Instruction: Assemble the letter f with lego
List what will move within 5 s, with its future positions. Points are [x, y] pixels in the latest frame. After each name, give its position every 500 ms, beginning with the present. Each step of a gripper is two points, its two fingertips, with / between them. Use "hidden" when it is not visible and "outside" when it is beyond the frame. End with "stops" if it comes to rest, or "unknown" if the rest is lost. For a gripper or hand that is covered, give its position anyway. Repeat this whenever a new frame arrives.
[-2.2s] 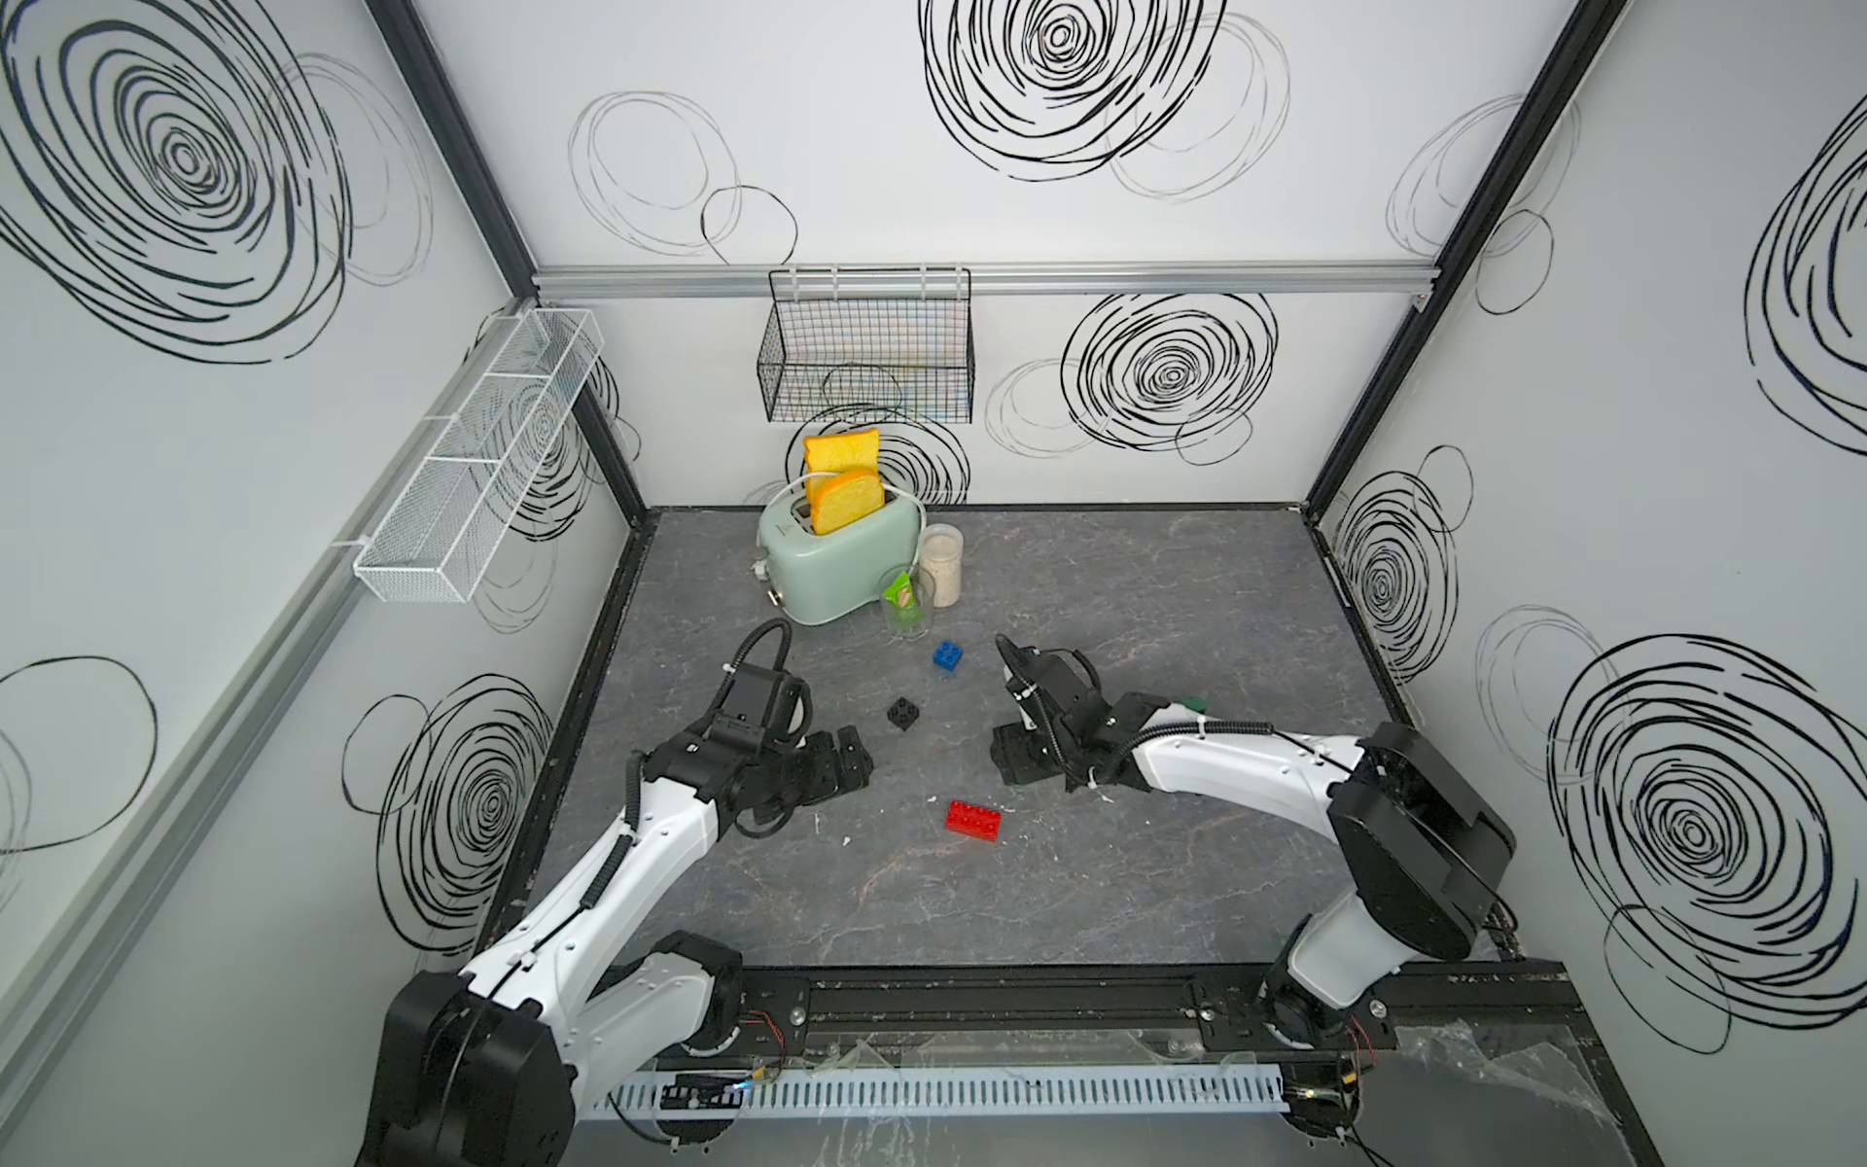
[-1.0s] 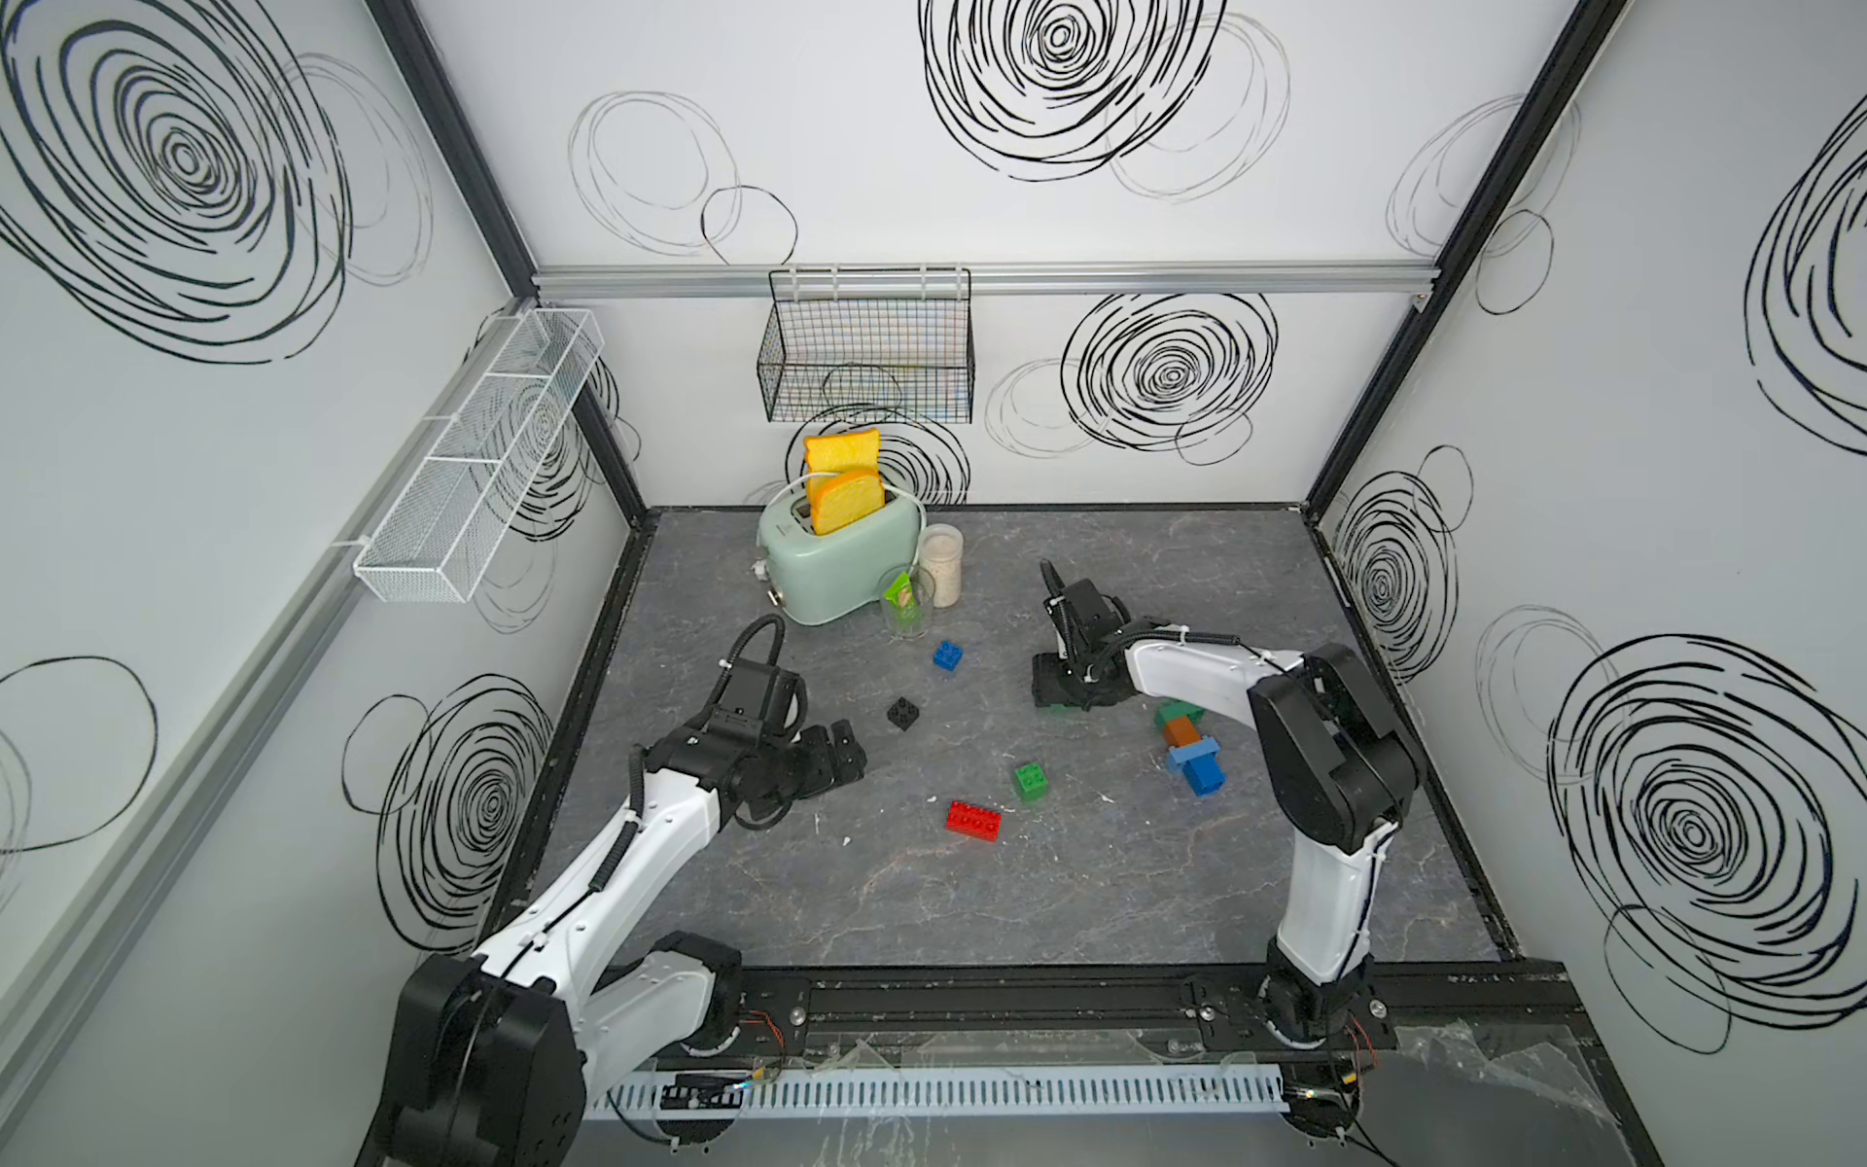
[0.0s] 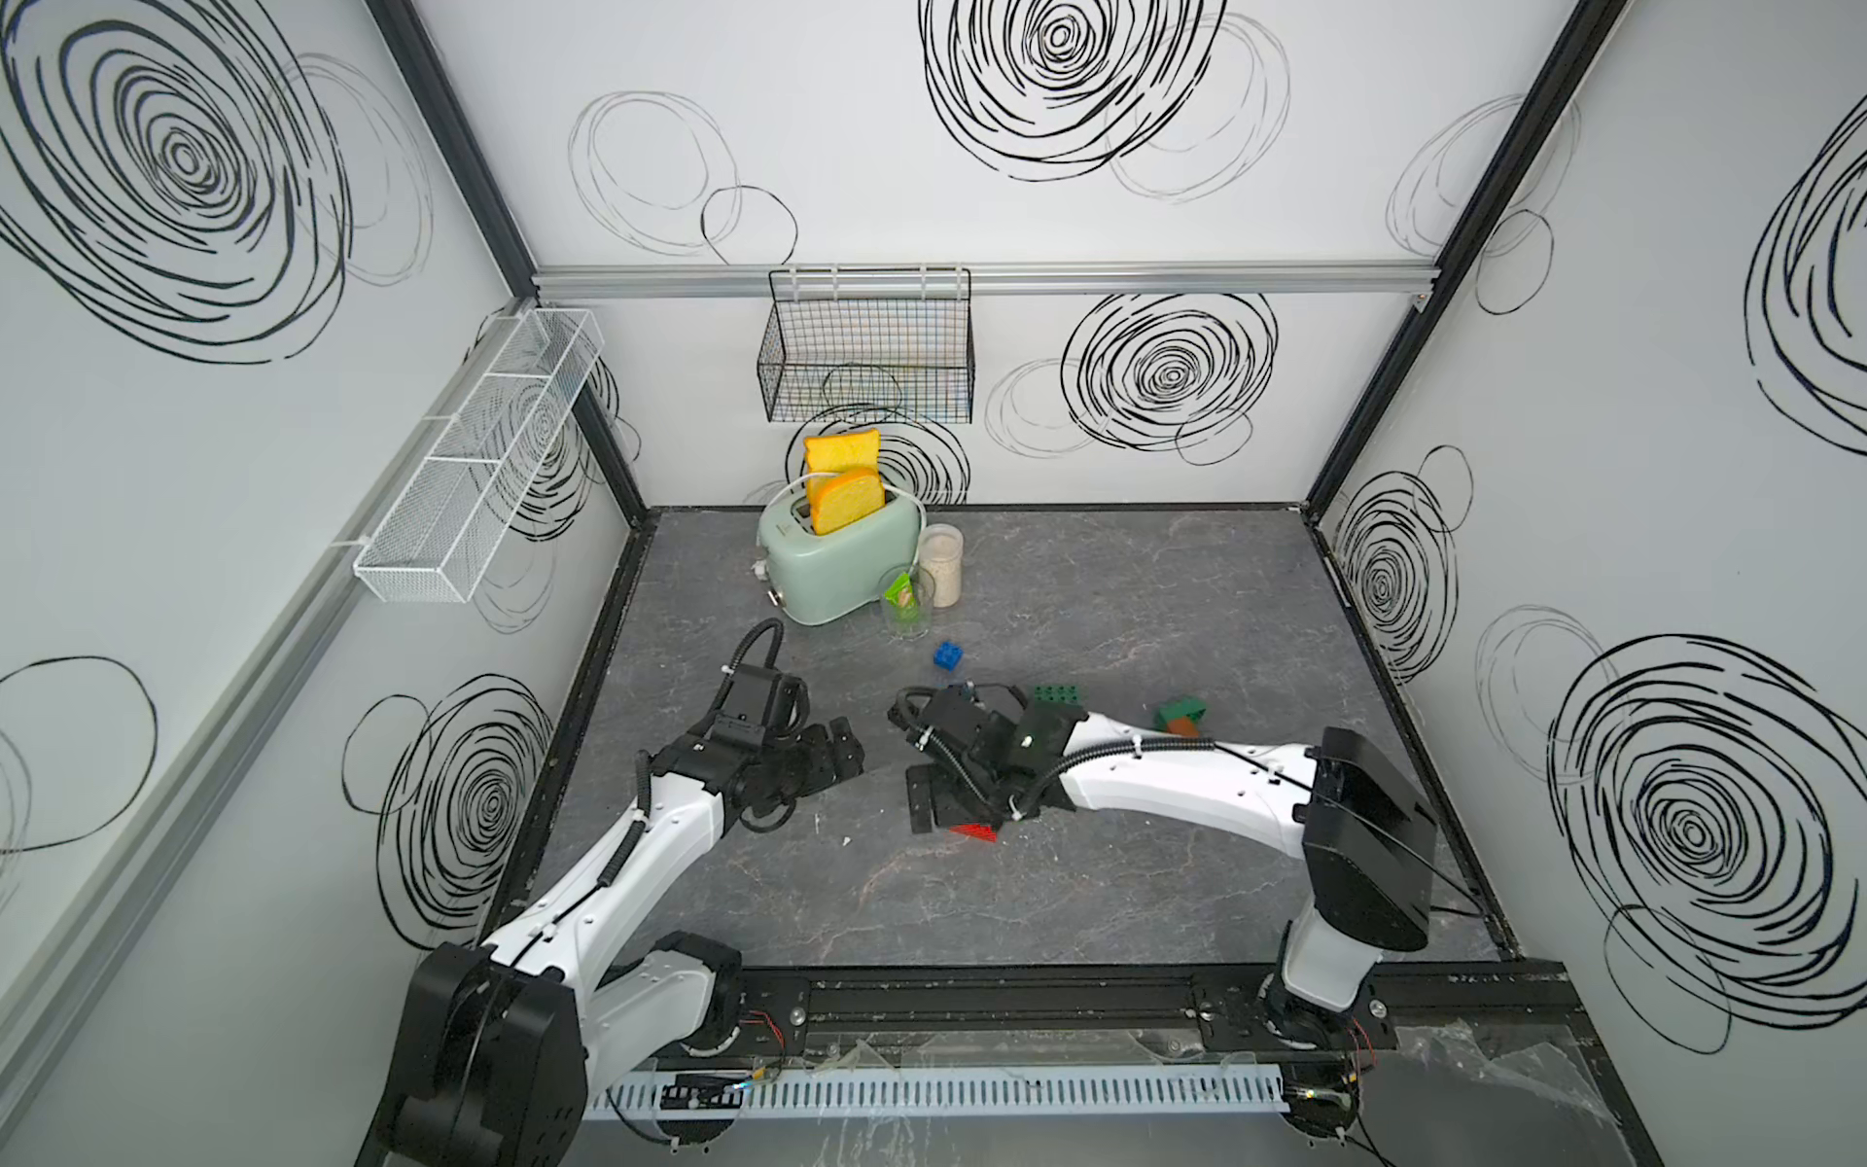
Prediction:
long red lego brick: [971, 820] hidden hidden [942, 808] [931, 799] hidden hidden hidden hidden hidden hidden
left gripper: [861, 764]/[846, 724] [858, 770]/[840, 729] [858, 776]/[840, 732] [861, 779]/[843, 735] [858, 782]/[843, 738] [903, 792]/[884, 751] [948, 803]/[925, 765] [977, 811]/[951, 770] [966, 811]/[936, 770] [954, 799]/[925, 761] [942, 788]/[912, 751]
right gripper: [916, 831]/[910, 776] [939, 855]/[942, 808] [919, 837]/[925, 796] [904, 814]/[913, 782] [893, 802]/[901, 770] [955, 768]/[954, 736] [1017, 733]/[1007, 701] [1033, 779]/[1021, 750] [1024, 791]/[1009, 761] stops

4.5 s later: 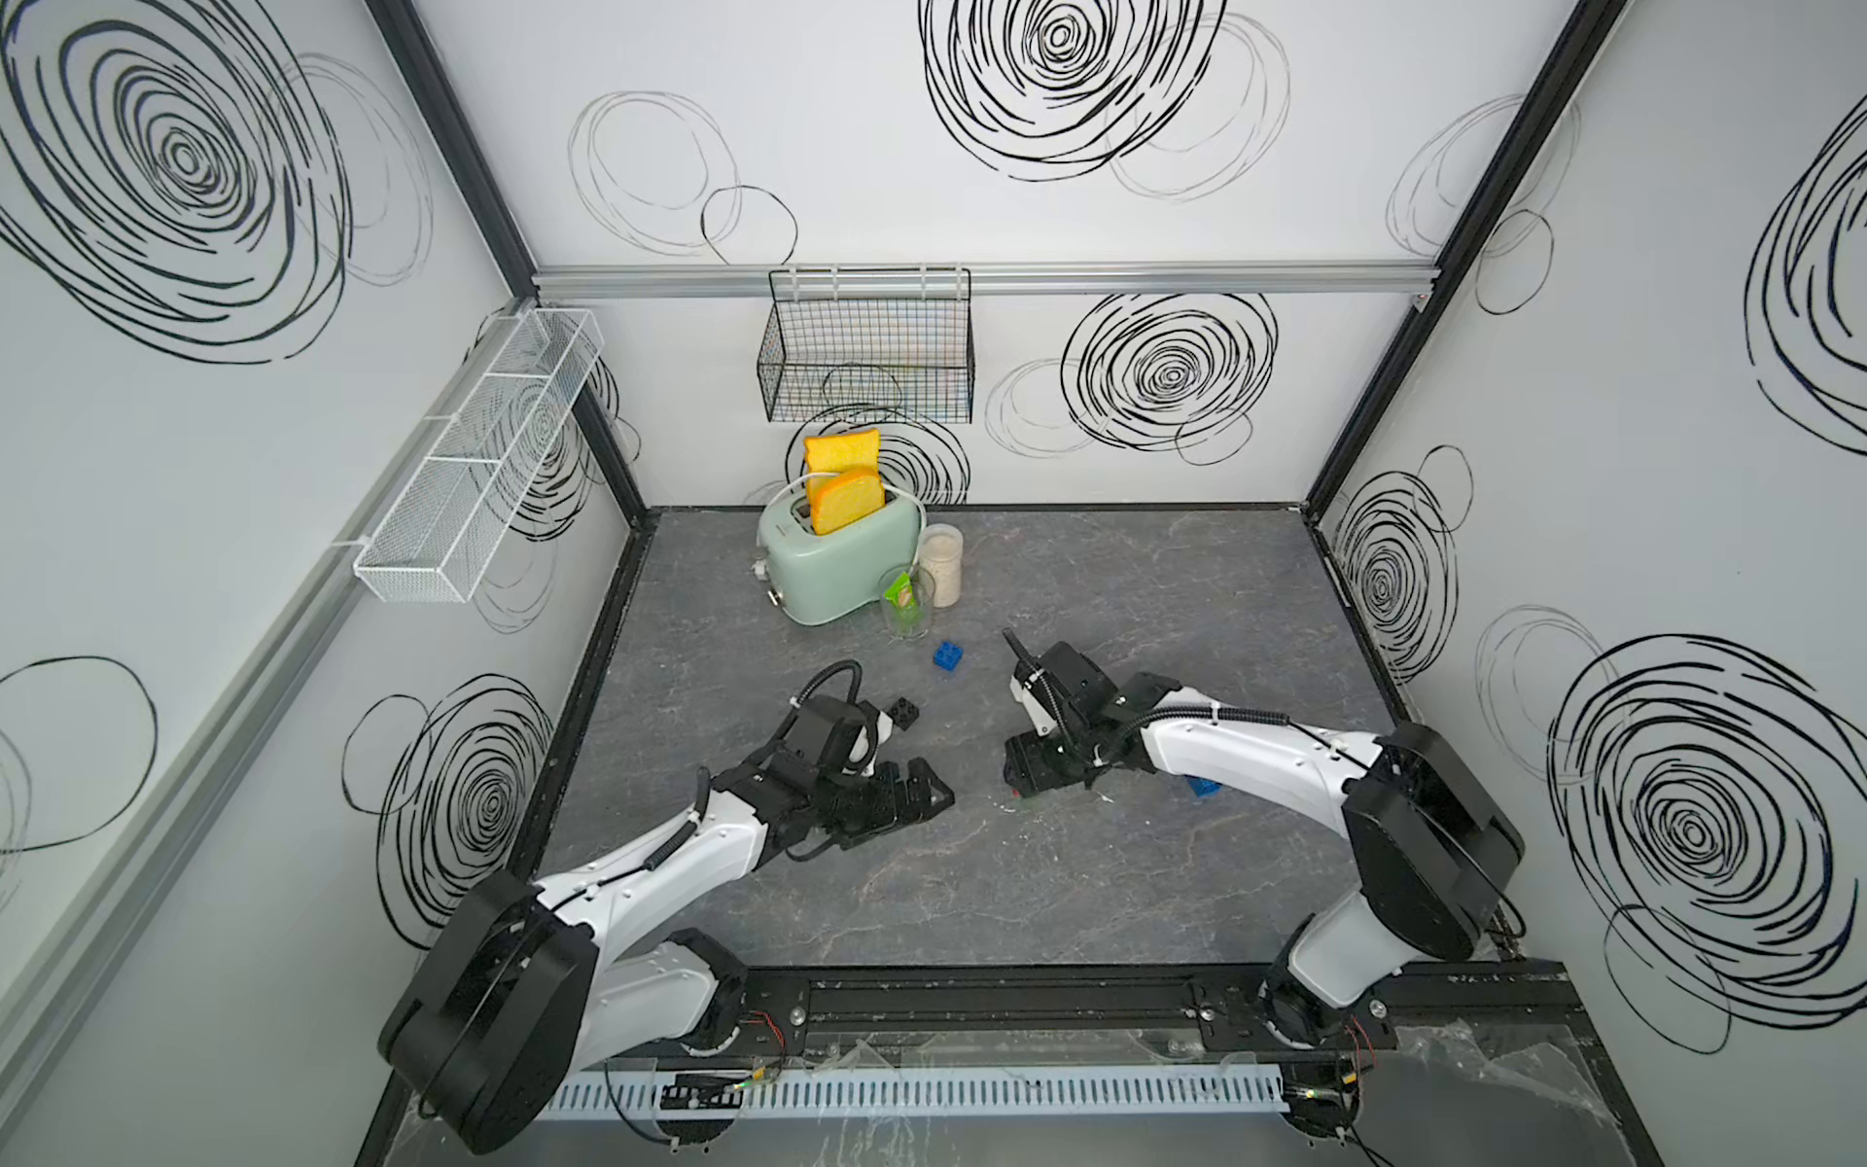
left gripper: [954, 799]/[925, 761] [942, 788]/[912, 751] [931, 776]/[900, 741] [919, 767]/[890, 729] [922, 767]/[890, 732] [910, 770]/[881, 732] [903, 770]/[876, 732] [897, 767]/[867, 729] [887, 759]/[855, 721] [849, 741]/[814, 706] [846, 744]/[814, 709]
right gripper: [1021, 794]/[1006, 764] [1021, 795]/[1005, 765] [1021, 796]/[1004, 766] [1021, 796]/[1004, 767] [1015, 794]/[998, 764] [1001, 776]/[989, 741] [985, 780]/[974, 738] [976, 780]/[966, 734] [960, 767]/[945, 718] [922, 750]/[893, 715] [901, 744]/[878, 715]

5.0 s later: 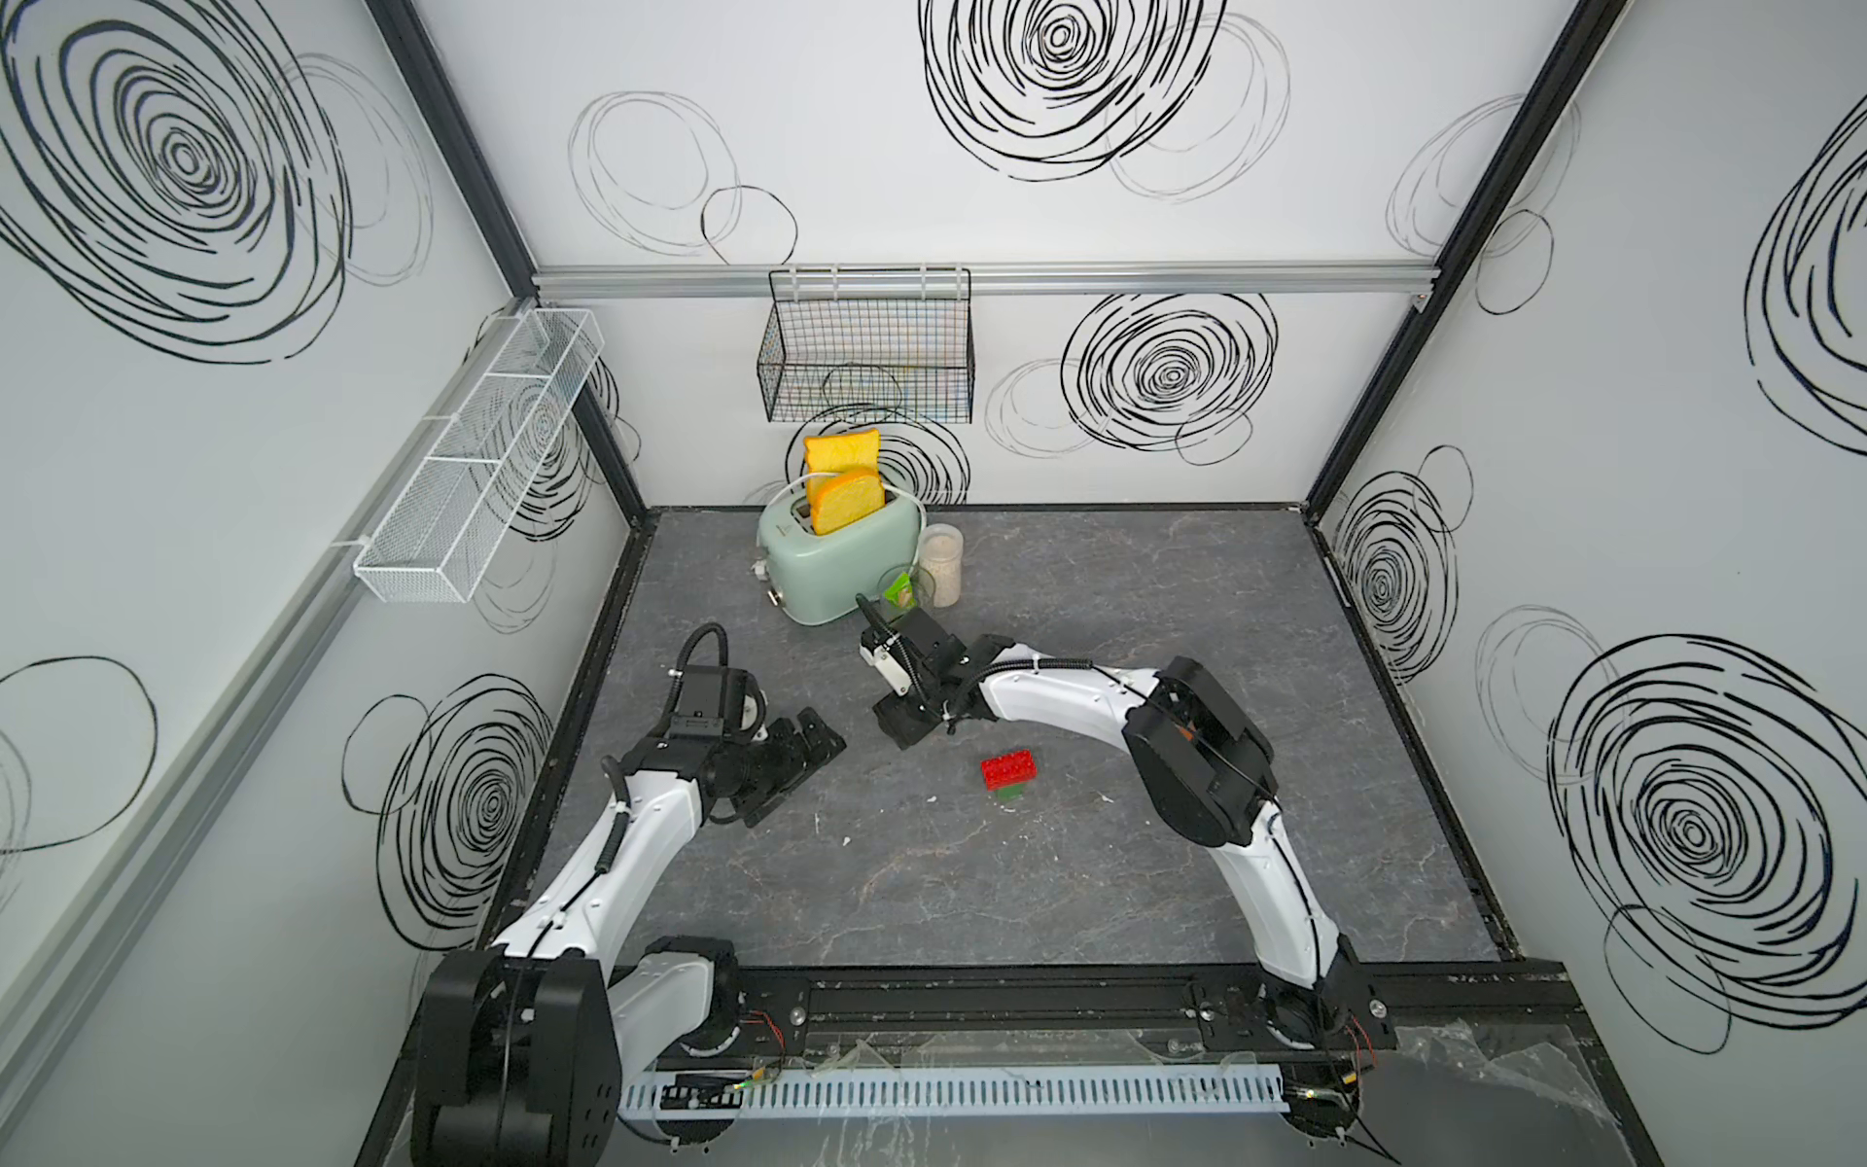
left gripper: [846, 744]/[814, 709] [846, 744]/[814, 709] [873, 750]/[840, 714] [919, 759]/[884, 722] [965, 768]/[928, 731] [974, 770]/[936, 732] [970, 761]/[929, 725] [964, 761]/[925, 724] [959, 765]/[921, 727] [955, 767]/[917, 729] [945, 759]/[907, 721]
right gripper: [901, 744]/[878, 715] [906, 740]/[884, 715] [929, 747]/[910, 722] [966, 761]/[948, 735] [1002, 776]/[987, 747] [1009, 779]/[995, 750] [1000, 784]/[985, 752] [995, 794]/[981, 760] [989, 802]/[977, 765] stops

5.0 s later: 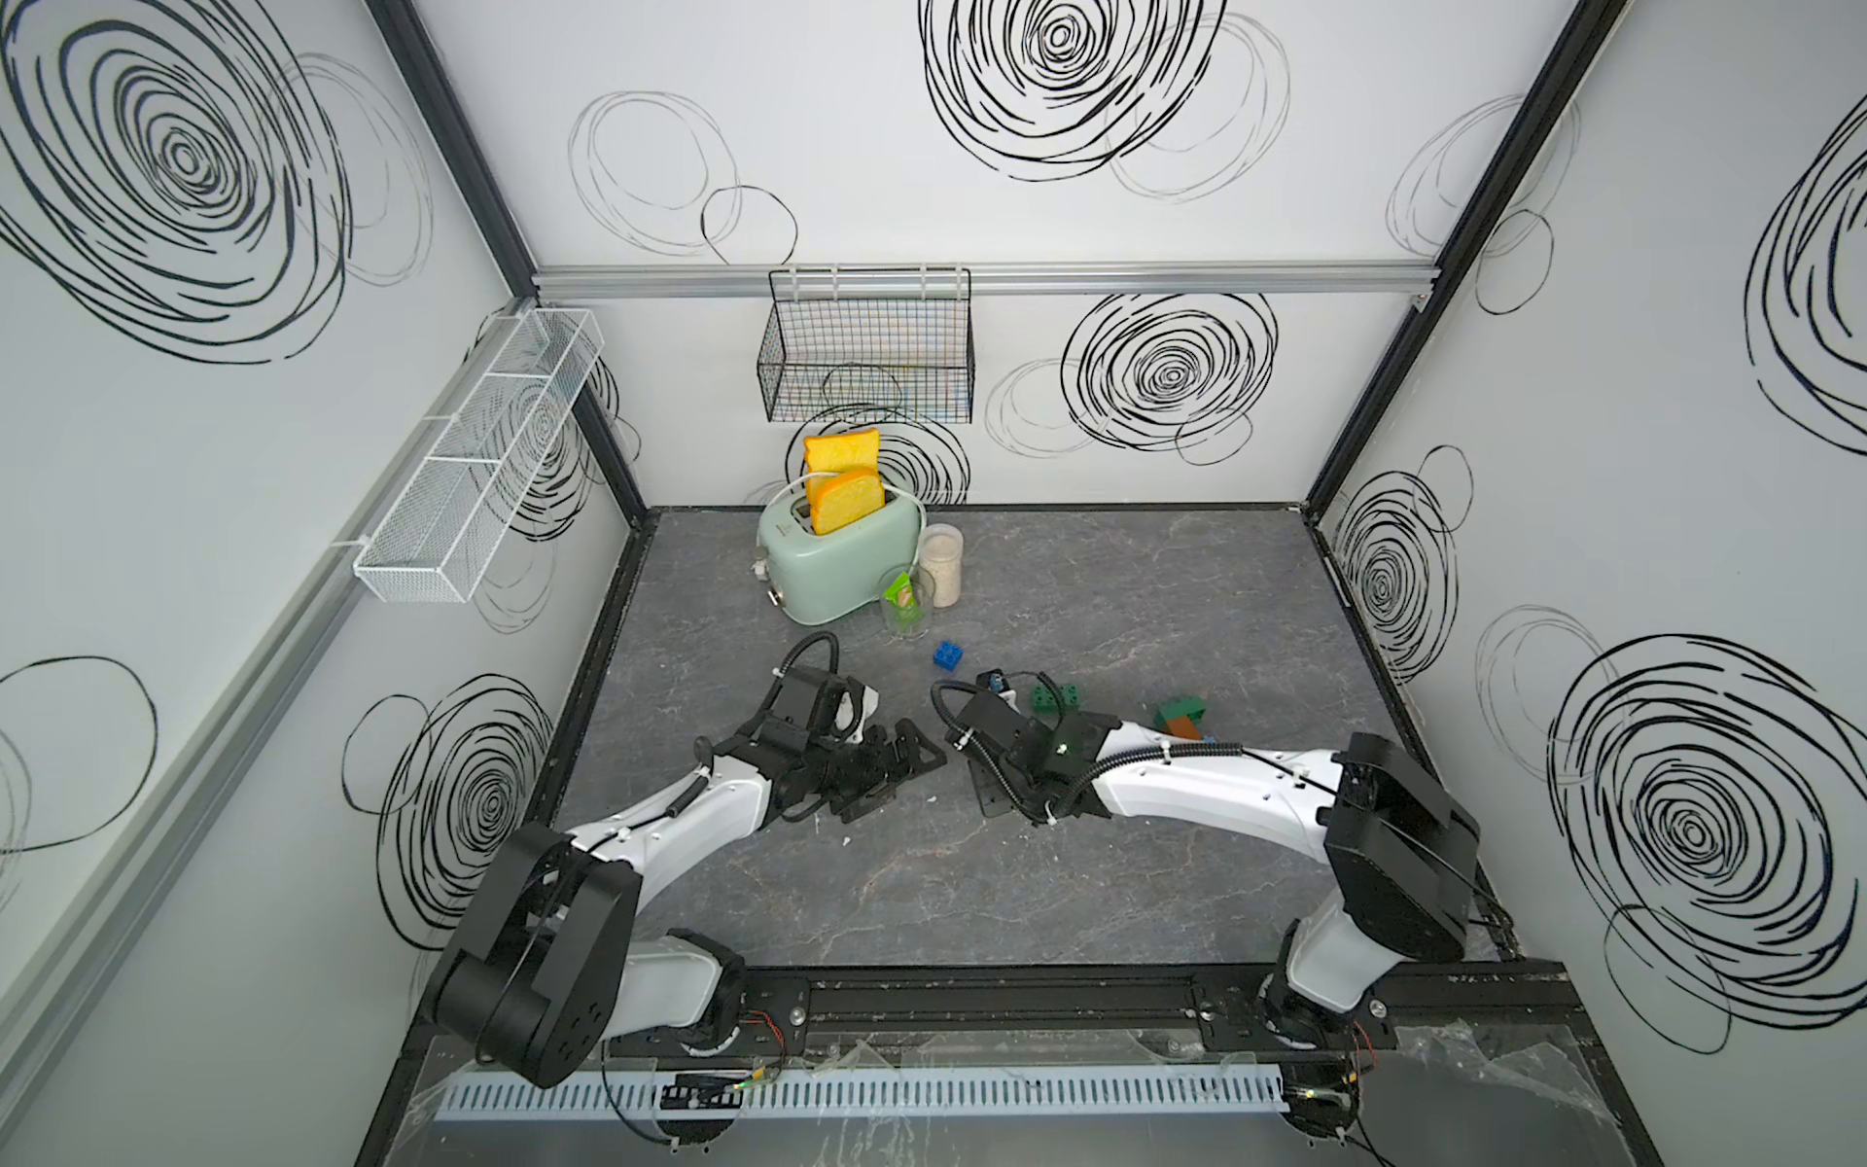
left gripper: [945, 759]/[907, 721] [938, 759]/[902, 721] [928, 758]/[893, 720] [910, 755]/[875, 717] [893, 753]/[858, 715] [891, 758]/[858, 720] [889, 761]/[858, 724] [887, 761]/[858, 724] [904, 768]/[870, 730] [964, 783]/[924, 745] [983, 788]/[945, 750]
right gripper: [986, 811]/[974, 770] [984, 811]/[973, 770] [977, 792]/[967, 752] [958, 736]/[955, 697] [939, 680]/[942, 642] [925, 667]/[929, 631] [915, 659]/[919, 624] [922, 671]/[922, 639] [954, 703]/[946, 673] [994, 775]/[979, 743] [1011, 797]/[997, 762]

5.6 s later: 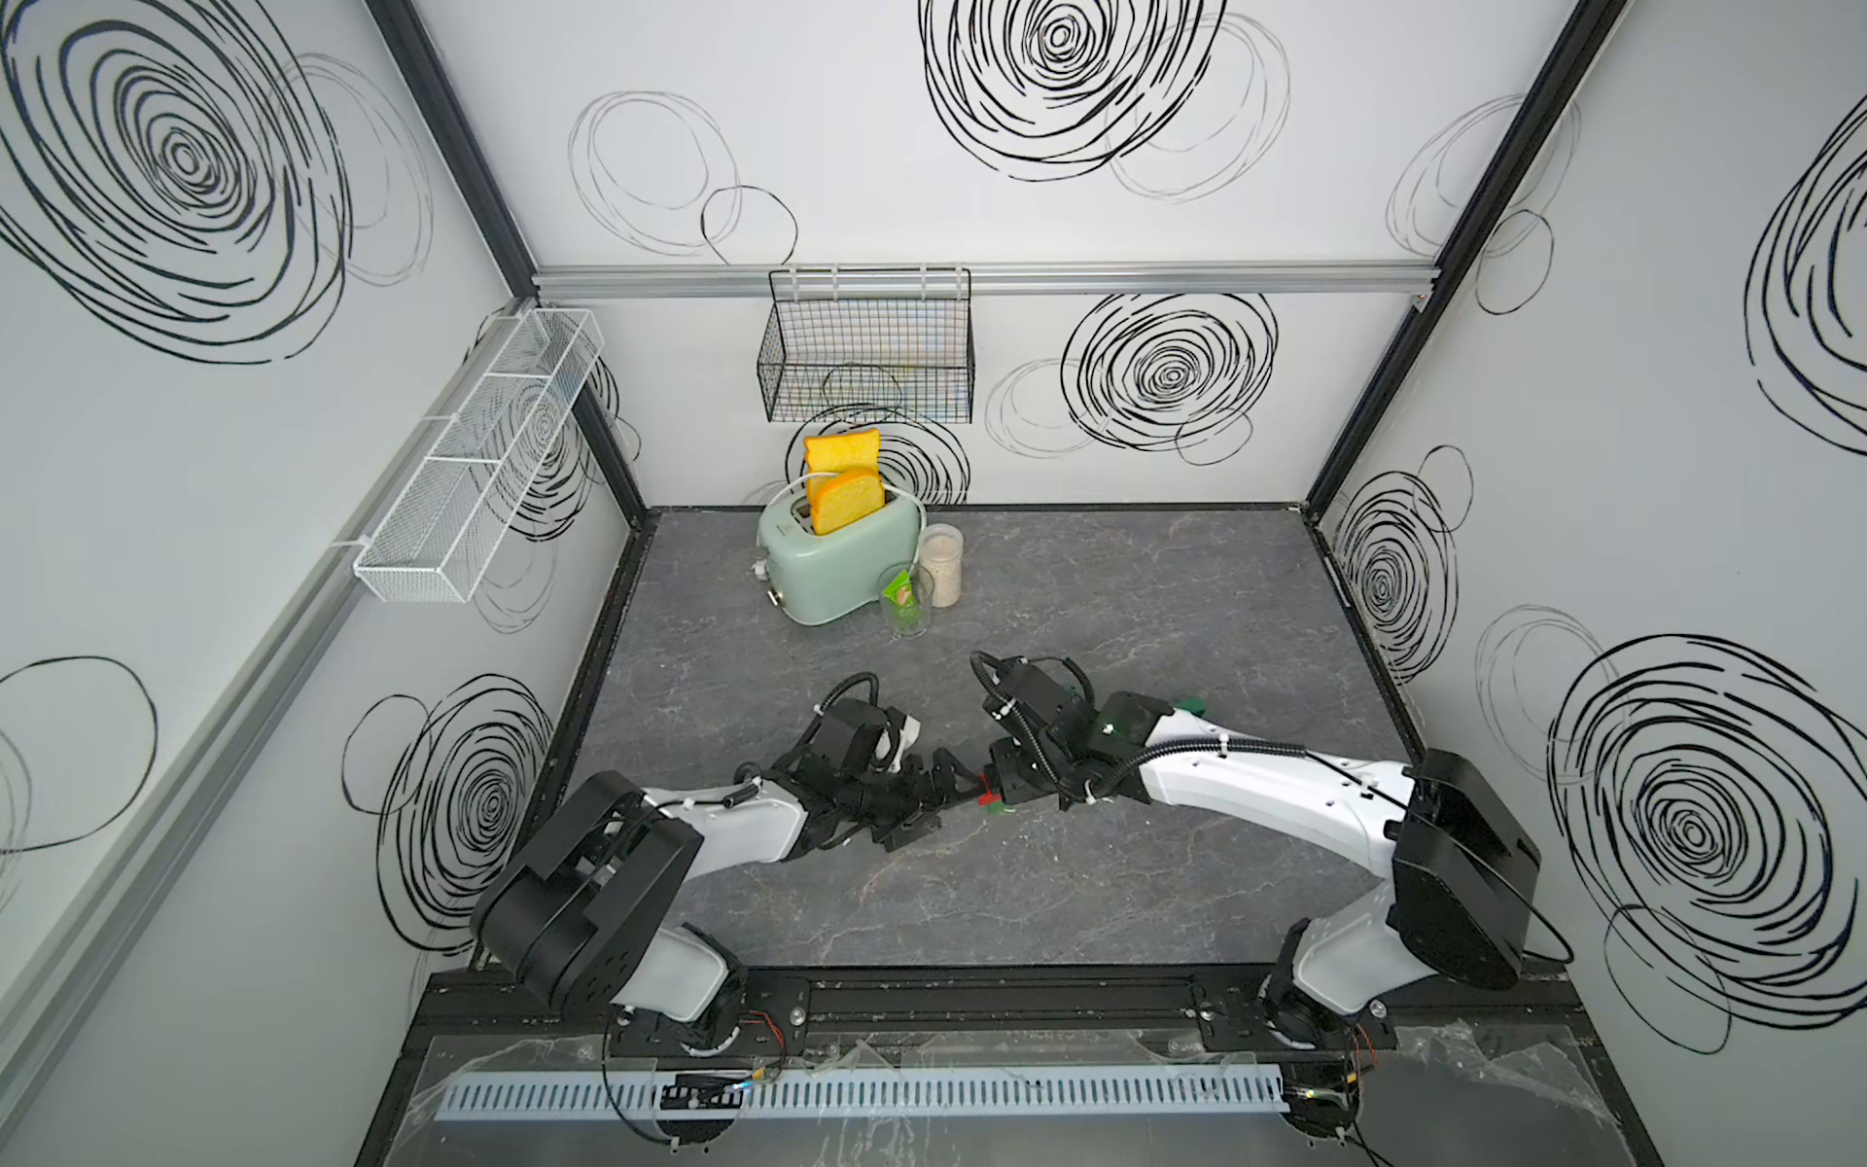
left gripper: [983, 788]/[945, 750] [983, 788]/[948, 750] [983, 785]/[945, 750] [980, 785]/[945, 750] [974, 785]/[939, 750] [964, 786]/[929, 750] [953, 787]/[918, 750] stops

